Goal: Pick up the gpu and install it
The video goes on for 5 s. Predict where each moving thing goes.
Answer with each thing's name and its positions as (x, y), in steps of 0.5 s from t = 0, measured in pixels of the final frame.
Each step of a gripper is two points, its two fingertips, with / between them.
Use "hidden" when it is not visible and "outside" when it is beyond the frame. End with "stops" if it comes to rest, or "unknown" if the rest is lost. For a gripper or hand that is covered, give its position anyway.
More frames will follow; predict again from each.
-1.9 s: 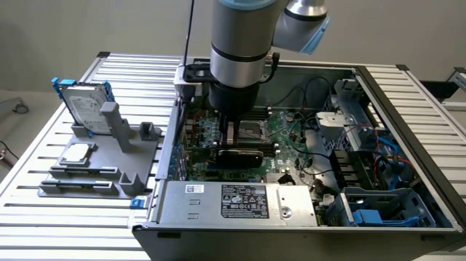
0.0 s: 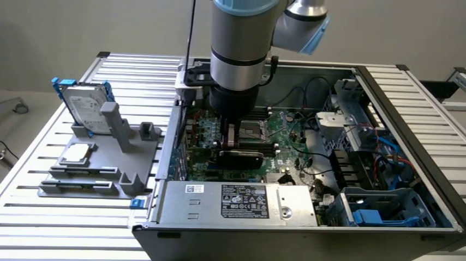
gripper: (227, 148)/(227, 148) (227, 148)/(227, 149) (227, 144)/(227, 144) (225, 143)/(225, 143) (221, 142)/(221, 142) (215, 142)/(215, 142) (209, 142)/(209, 142) (203, 142)/(203, 142) (199, 144)/(199, 144) (196, 144)/(196, 144) (195, 142)/(195, 142)

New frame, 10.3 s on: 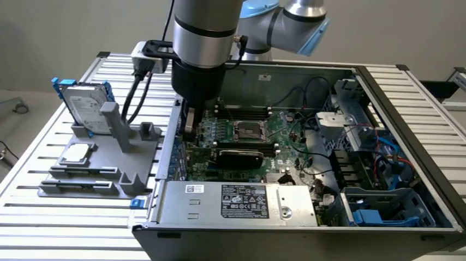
gripper: (189, 139)/(189, 140) (189, 139)/(189, 140) (190, 139)/(189, 140) (189, 140)/(189, 140) (188, 140)/(188, 140) (189, 140)/(188, 140) (191, 139)/(191, 139) (196, 138)/(196, 139) (204, 138)/(204, 138) (212, 137)/(212, 138) (222, 137)/(222, 137)

